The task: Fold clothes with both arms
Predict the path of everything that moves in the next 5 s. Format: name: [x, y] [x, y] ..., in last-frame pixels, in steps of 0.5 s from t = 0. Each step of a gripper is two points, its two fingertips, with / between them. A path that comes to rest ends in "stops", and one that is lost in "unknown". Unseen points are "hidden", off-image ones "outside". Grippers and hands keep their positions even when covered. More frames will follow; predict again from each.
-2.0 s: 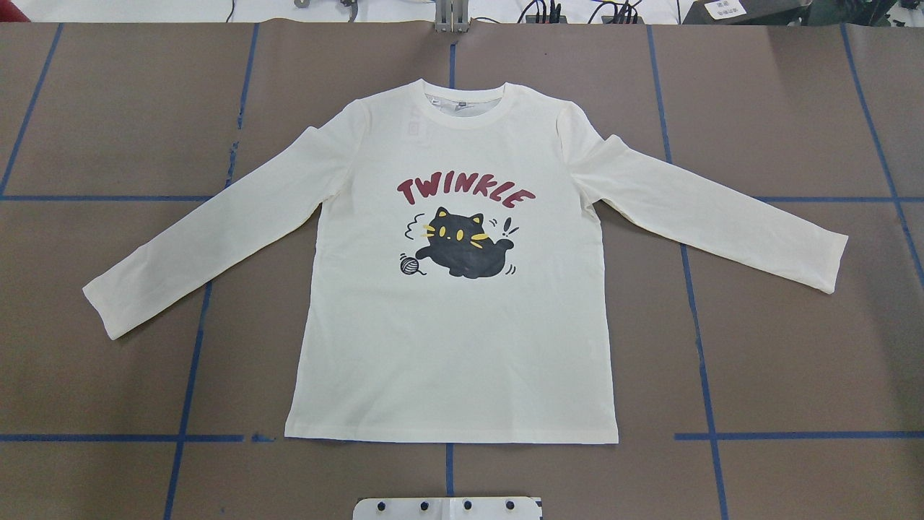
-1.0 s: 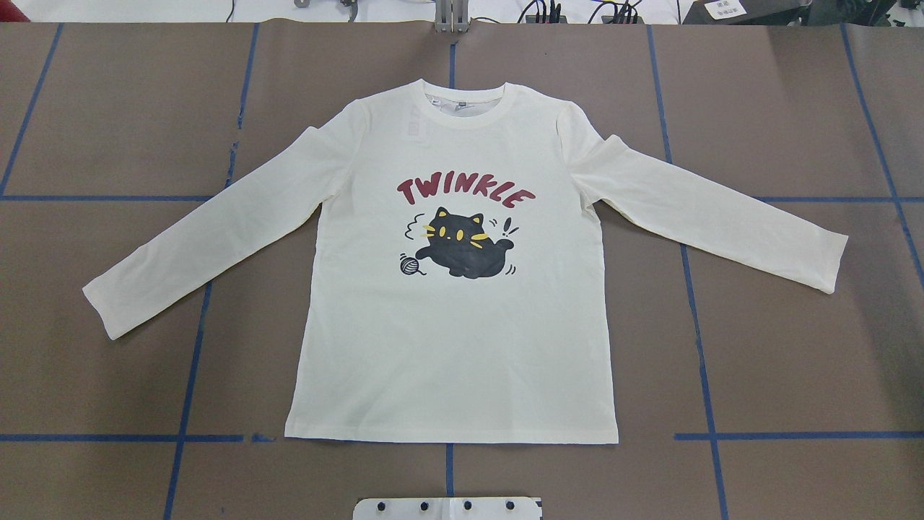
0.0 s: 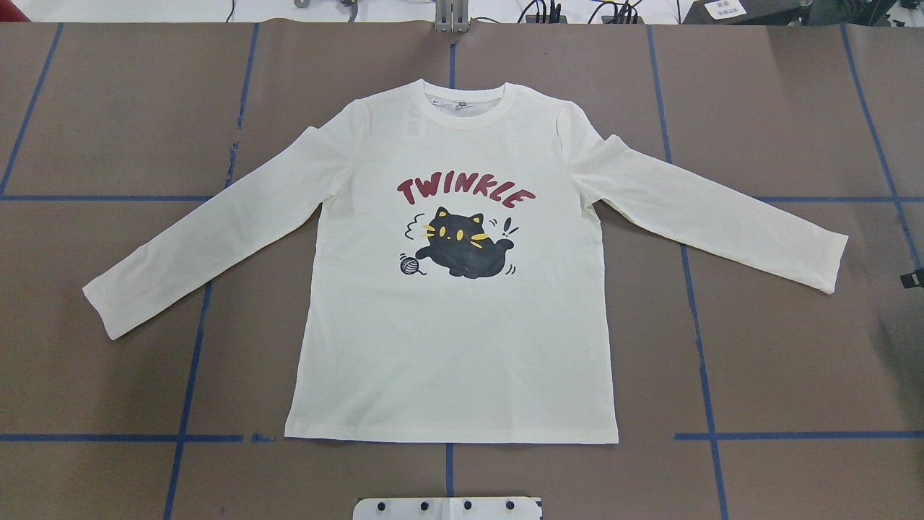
white long-sleeve cat shirt: [456, 261] [456, 261] [456, 261] [456, 261] [456, 261] [456, 261] [456, 261] [447, 260] [434, 259] [425, 261] [422, 264]
robot's right gripper: [902, 281]/outside [846, 271]/[891, 266] [821, 270]/[865, 264] [812, 272]/[855, 266] [815, 275]/[847, 270] [812, 273]/[836, 270] [813, 260]/[815, 260] [743, 213]/[745, 212] [609, 128]/[610, 128] [467, 114]/[469, 114] [408, 137]/[409, 137]

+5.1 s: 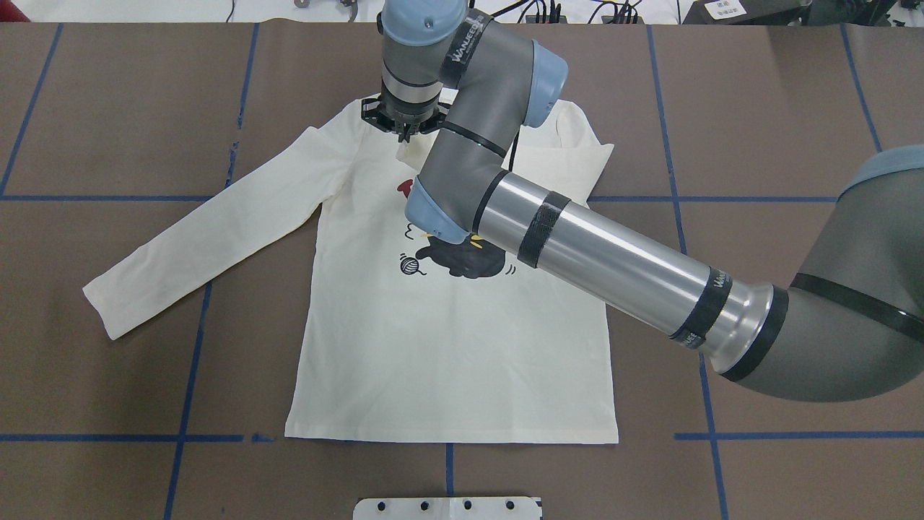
robot's left gripper: outside outside outside outside outside [42, 272]/[94, 252] [76, 312]/[127, 288] [67, 314]/[120, 292] [72, 315]/[121, 295] [79, 316]/[123, 299] [90, 313]/[120, 301]
robot's right gripper: [401, 137]/[403, 137] [355, 134]/[357, 134] [319, 149]/[347, 149] [307, 148]/[365, 150] [399, 124]/[458, 126] [593, 108]/[649, 100] [729, 108]/[783, 96] [746, 115]/[800, 104] stops

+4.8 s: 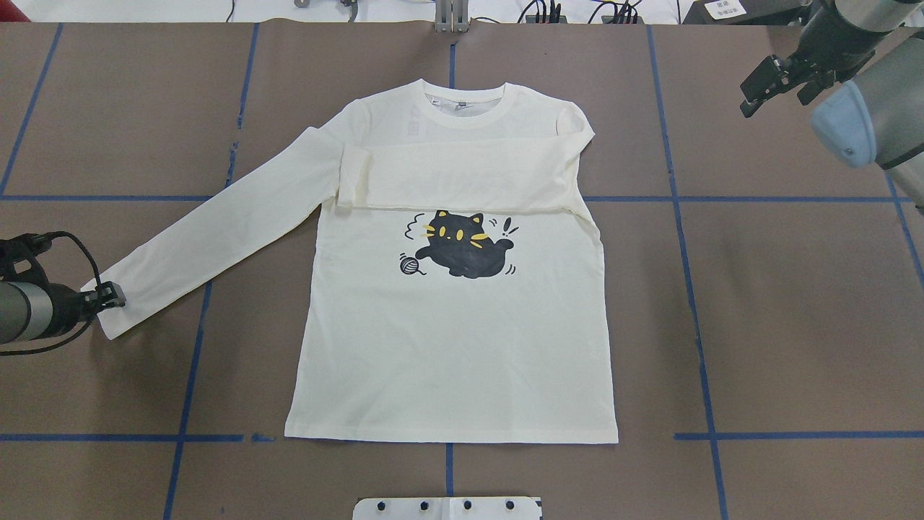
white long-sleeve cat shirt: [420, 266] [420, 267] [420, 267] [432, 264] [444, 263] [455, 267] stops
robot's left gripper: [84, 315]/[122, 300] [103, 309]/[116, 304] [124, 300]/[125, 299] [188, 226]/[190, 225] [322, 137]/[323, 137] [475, 78]/[476, 77] [514, 100]/[515, 99] [552, 113]/[553, 112] [564, 150]/[566, 149] [577, 185]/[615, 164] [509, 199]/[561, 178]
robot's right gripper: [745, 113]/[798, 101] [745, 112]/[799, 100] [757, 126]/[810, 114] [798, 171]/[853, 160] [823, 198]/[880, 188] [823, 198]/[880, 188] [822, 197]/[878, 187] [823, 199]/[879, 190] [822, 198]/[878, 189] [812, 196]/[867, 187] [768, 201]/[824, 195]

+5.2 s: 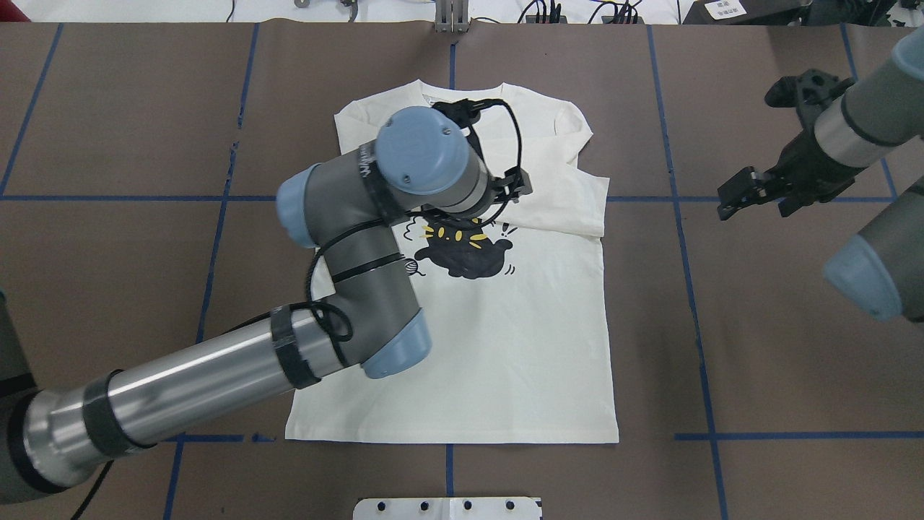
robot's left gripper: [454, 214]/[508, 198] [286, 257]/[344, 253] [247, 268]/[308, 266] [248, 267]/[309, 265] [248, 267]/[309, 264] [247, 268]/[308, 265] [243, 298]/[302, 285] [262, 383]/[315, 364] [262, 409]/[312, 392] [267, 423]/[315, 407] [269, 429]/[312, 414]
robot's right gripper: [717, 217]/[773, 214] [594, 306]/[649, 312] [561, 393]/[616, 400] [572, 406]/[627, 414] [582, 413]/[627, 419] [602, 417]/[603, 418] [594, 414]/[595, 414] [589, 406]/[590, 406] [588, 398]/[589, 398] [589, 393]/[591, 393] [591, 390]/[592, 390]

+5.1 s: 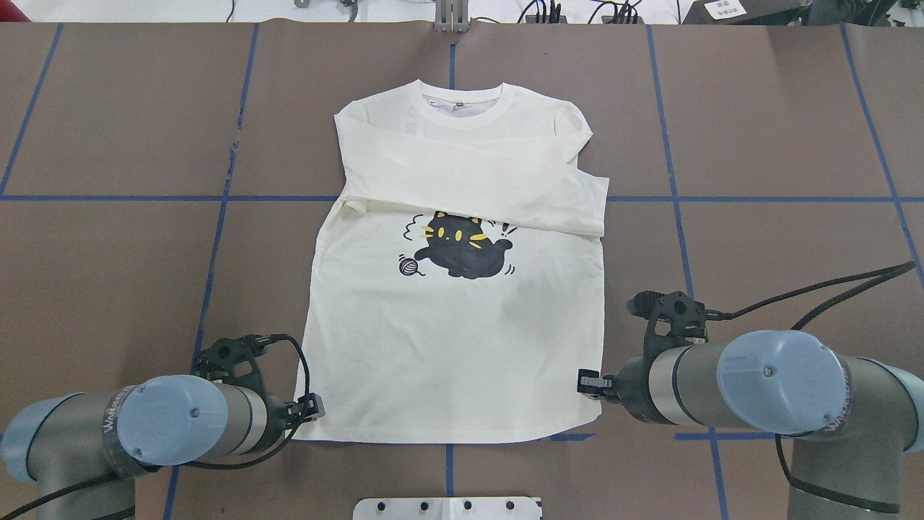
white long-sleeve cat shirt: [455, 267] [455, 267] [455, 267] [453, 270] [452, 273] [453, 278] [462, 348] [464, 352] [462, 304] [460, 275] [457, 264]
robot's left gripper: [270, 429]/[312, 415] [271, 434]/[310, 421] [277, 434]/[307, 424] [283, 433]/[304, 426] [293, 428]/[295, 427] [286, 436]/[288, 435] [279, 512]/[282, 511] [275, 510]/[278, 510] [281, 413]/[284, 412] [290, 316]/[293, 316] [278, 239]/[280, 238]
robot's right gripper: [591, 389]/[592, 390] [592, 388]/[593, 388] [593, 386]/[594, 387] [596, 384]/[597, 384] [598, 383]/[599, 383] [620, 397]/[621, 397] [665, 470]/[666, 471] [651, 455]/[652, 456] [634, 326]/[635, 326] [609, 243]/[610, 243] [602, 196]/[603, 196]

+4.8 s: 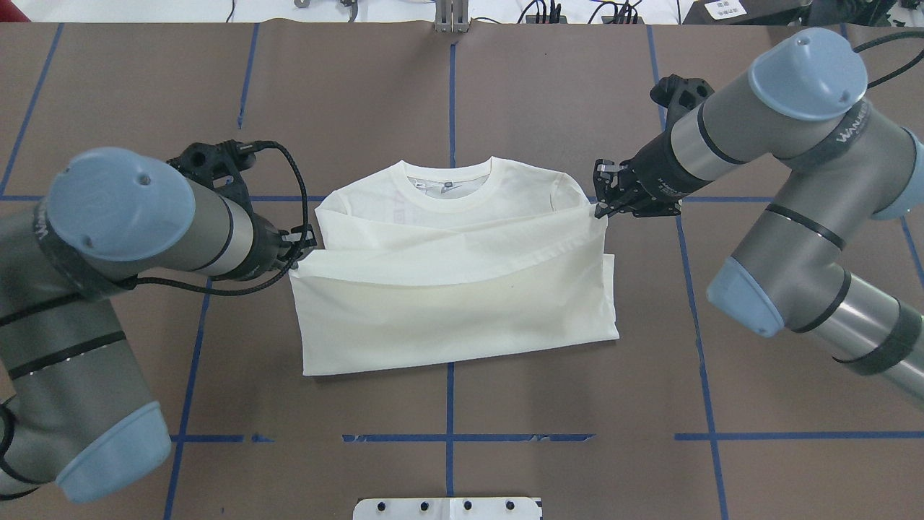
white long-sleeve cat shirt: [456, 267] [457, 259] [458, 253] [458, 249] [458, 249] [458, 250] [458, 251] [458, 251] [458, 251] [458, 255] [492, 297]
robot's left gripper: [289, 265]/[291, 264] [276, 227]/[279, 226] [293, 206]/[295, 205] [307, 189]/[310, 188] [310, 184]/[313, 183] [286, 185]/[326, 172] [259, 188]/[316, 168] [266, 205]/[324, 182] [273, 213]/[330, 190] stops
robot's right gripper: [599, 213]/[600, 214] [605, 174]/[606, 175] [598, 156]/[599, 156] [587, 146]/[588, 147] [580, 146]/[581, 146] [567, 144]/[595, 156] [561, 200]/[611, 216] [570, 272]/[621, 283] [584, 293]/[624, 302] [600, 308]/[605, 309] [632, 388]/[634, 388]

